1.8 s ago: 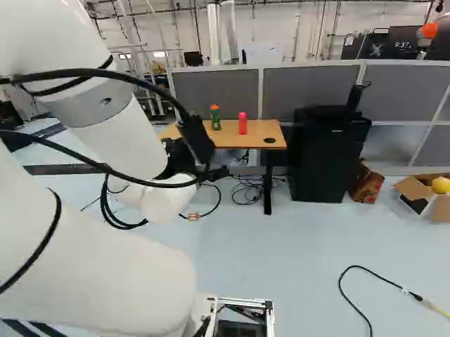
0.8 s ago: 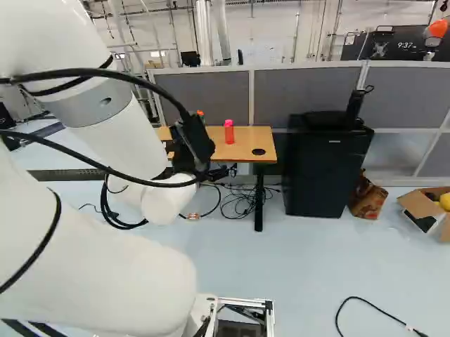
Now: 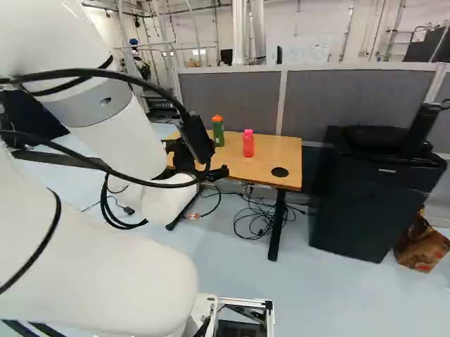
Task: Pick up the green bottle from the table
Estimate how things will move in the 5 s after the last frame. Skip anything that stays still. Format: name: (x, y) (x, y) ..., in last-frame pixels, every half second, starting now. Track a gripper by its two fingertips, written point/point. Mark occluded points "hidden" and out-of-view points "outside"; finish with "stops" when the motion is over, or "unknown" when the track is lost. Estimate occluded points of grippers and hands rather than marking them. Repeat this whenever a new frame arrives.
green bottle with orange cap: (218, 131) (215, 138) (211, 141) stops
black robot gripper: (184, 166)/(226, 169) (184, 166)/(226, 169) (187, 162)/(227, 166) (189, 158)/(228, 162) (192, 152)/(228, 157) (192, 146)/(225, 151) (192, 141)/(223, 146) (194, 137)/(223, 141) (196, 135)/(224, 139) (198, 137)/(224, 140) (202, 139)/(221, 141)

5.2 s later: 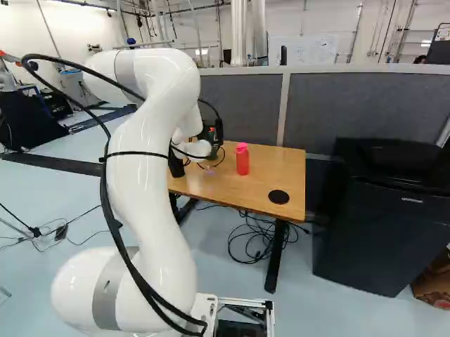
green bottle with orange cap: (211, 143) (211, 141) (209, 138) (207, 135) (204, 132) (201, 135) (198, 140) (197, 145) (199, 152) (202, 162) (205, 170)
black robot gripper: (204, 139)/(219, 141) (203, 137)/(218, 139) (202, 134)/(216, 137) (199, 132)/(214, 134) (196, 129)/(212, 131) (193, 132)/(209, 134) (189, 136)/(207, 138) (189, 142)/(206, 144) (190, 148)/(209, 150) (193, 158)/(212, 160) (195, 165)/(215, 168)

